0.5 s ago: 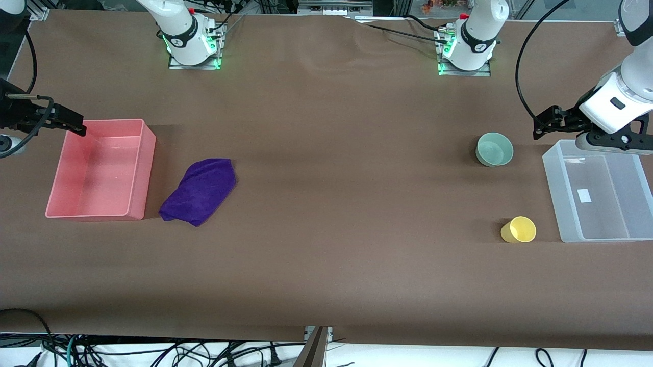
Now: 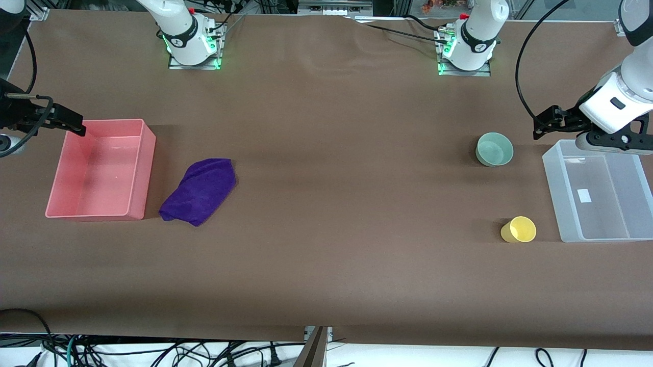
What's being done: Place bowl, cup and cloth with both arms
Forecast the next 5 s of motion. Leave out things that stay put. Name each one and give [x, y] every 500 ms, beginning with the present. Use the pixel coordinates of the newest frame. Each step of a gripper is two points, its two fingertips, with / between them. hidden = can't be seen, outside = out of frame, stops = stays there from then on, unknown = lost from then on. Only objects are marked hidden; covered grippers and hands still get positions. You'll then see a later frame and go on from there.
purple cloth: [200, 191] [200, 191] [200, 191] [200, 191] [200, 191] [202, 190] [196, 190] [173, 190] [100, 170] [100, 171] [116, 178]
green bowl: [494, 150] [494, 150] [494, 150] [494, 150] [494, 150] [495, 152] [520, 158] [577, 169] [589, 178] [586, 184] [586, 185]
robot's left gripper: [536, 136]/[575, 139] [532, 134]/[570, 138] [547, 140]/[578, 149] [508, 159]/[532, 173] [492, 155]/[511, 170] [498, 162]/[501, 165] [522, 166]/[523, 167] [599, 180]/[600, 181] [601, 186]/[602, 186] [598, 188]/[607, 191] [610, 193]/[641, 205]
robot's right gripper: [39, 132]/[82, 132] [41, 132]/[84, 131] [75, 143]/[113, 143] [134, 184]/[164, 182] [165, 198]/[191, 196] [183, 198]/[207, 195] [193, 198]/[199, 198] [168, 188]/[170, 188] [89, 166]/[91, 166] [92, 168]/[96, 167] [63, 166]/[91, 156]

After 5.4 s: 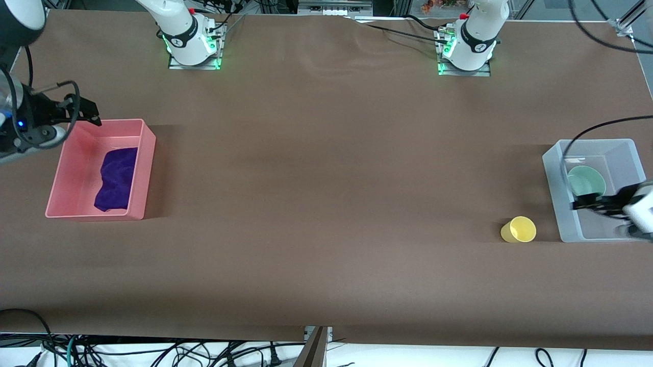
yellow cup: [518, 229] [518, 229] [518, 229] [520, 231] [555, 222] [609, 177] [597, 167] [591, 174] stops
robot's left gripper: [576, 205]/[607, 210] [534, 229]/[559, 230] [528, 229]/[544, 230] [531, 230]/[532, 231] [572, 226]/[574, 226] [626, 176]/[627, 176] [612, 168]/[613, 168] [605, 175]/[623, 181] [593, 167]/[626, 179] [559, 132]/[598, 147] [534, 126]/[575, 139]
robot's right gripper: [59, 138]/[98, 123] [57, 131]/[98, 124] [33, 134]/[80, 129] [45, 131]/[89, 130] [49, 135]/[92, 133] stops

